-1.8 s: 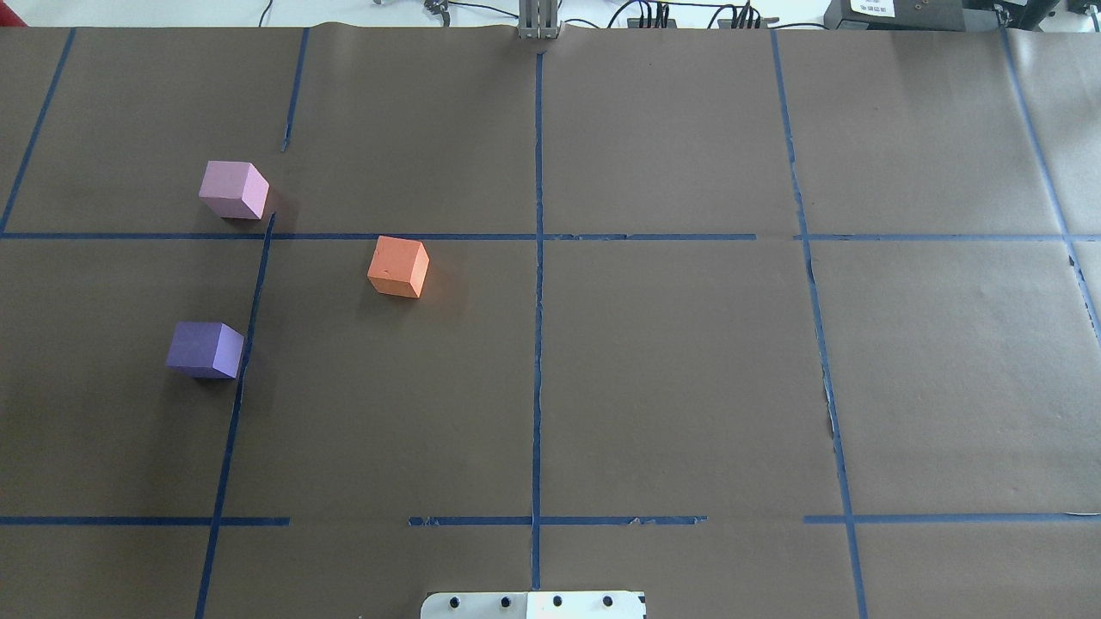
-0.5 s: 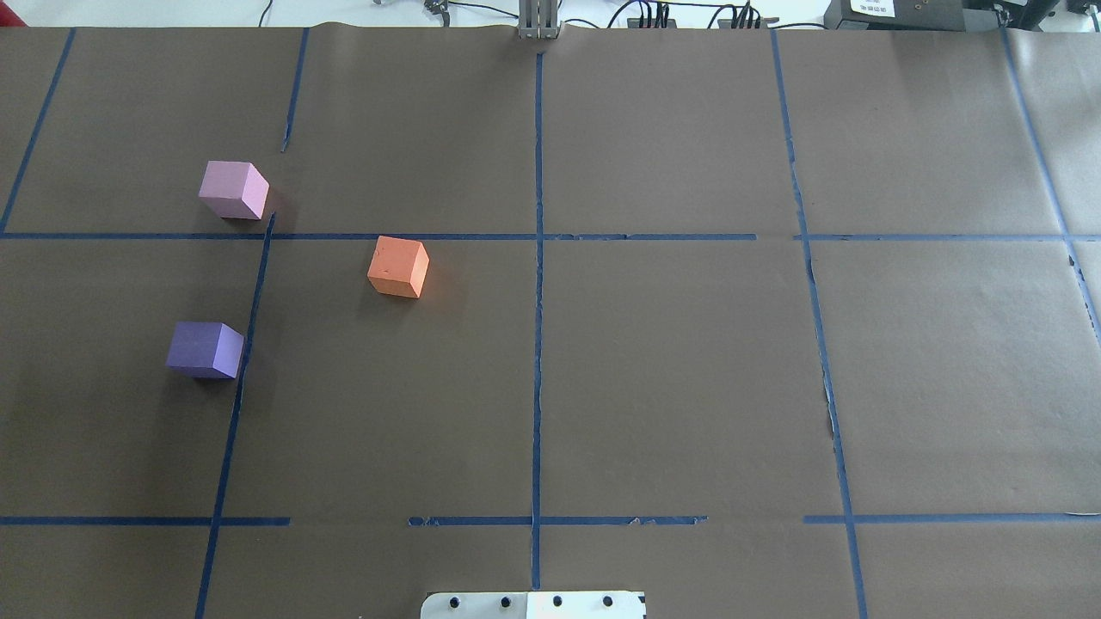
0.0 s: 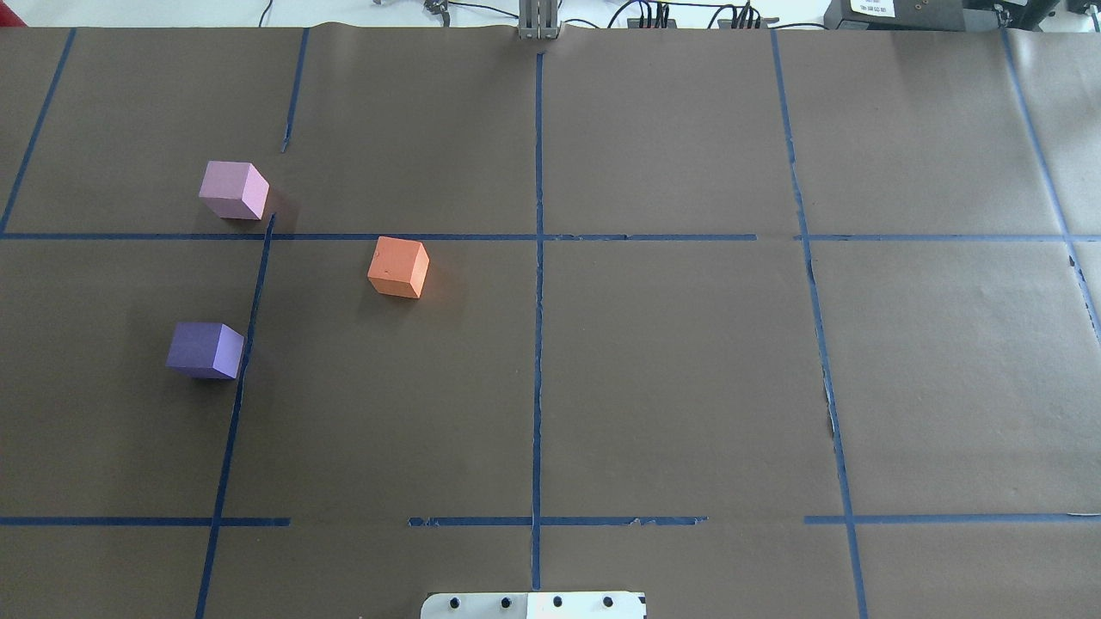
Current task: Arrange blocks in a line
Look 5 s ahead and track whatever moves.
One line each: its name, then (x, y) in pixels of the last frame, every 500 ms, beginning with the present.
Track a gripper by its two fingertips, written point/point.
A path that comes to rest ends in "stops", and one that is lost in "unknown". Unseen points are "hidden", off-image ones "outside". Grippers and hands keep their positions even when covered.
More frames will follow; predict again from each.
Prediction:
orange block: (397, 267) (397, 267) (397, 267) (397, 267) (397, 267) (397, 267) (397, 267) (397, 267) (381, 257) (357, 243) (271, 233)
robot's left gripper: outside (110, 184)/(168, 193) (281, 222)/(338, 227) (355, 250)/(414, 257) (362, 251)/(421, 257) (364, 244)/(424, 256) (372, 251)/(430, 264) (373, 260)/(431, 273) (386, 263)/(427, 272) (371, 243)/(407, 253) (266, 223)/(303, 235)

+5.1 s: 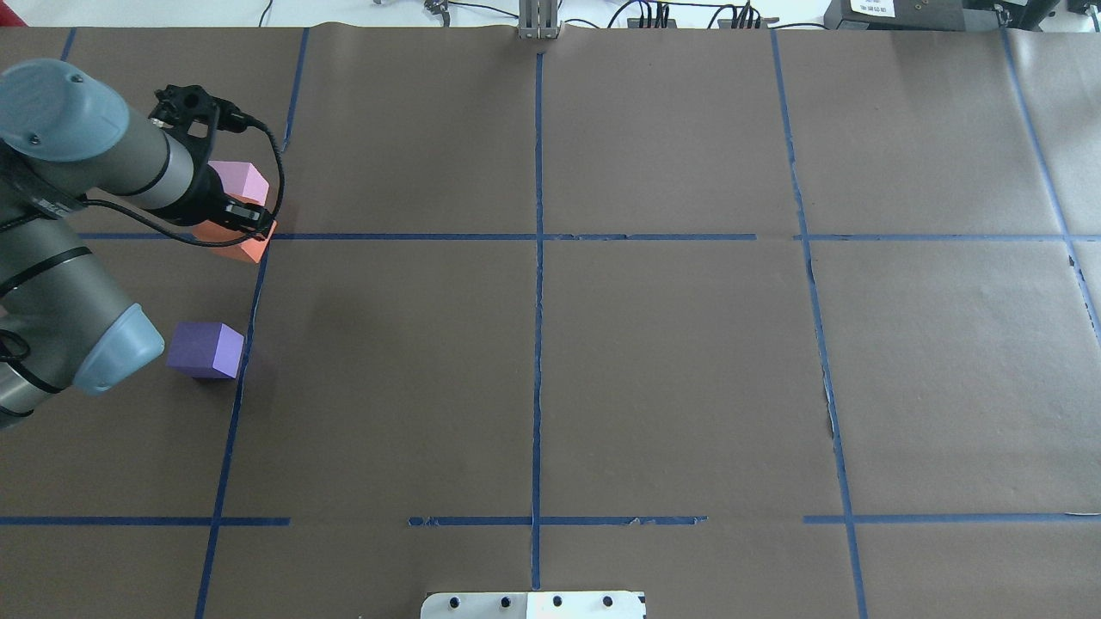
orange block: (234, 230) (202, 256) (202, 262) (215, 255) stops
robot's left gripper: (234, 223)/(271, 234) (189, 254)/(226, 259) (193, 262)/(229, 265) (207, 254)/(242, 257) (210, 252)/(245, 253) (207, 254)/(241, 256) (198, 253)/(246, 255) (183, 234)/(243, 237) (130, 187)/(194, 187) (23, 148)/(88, 163) outside

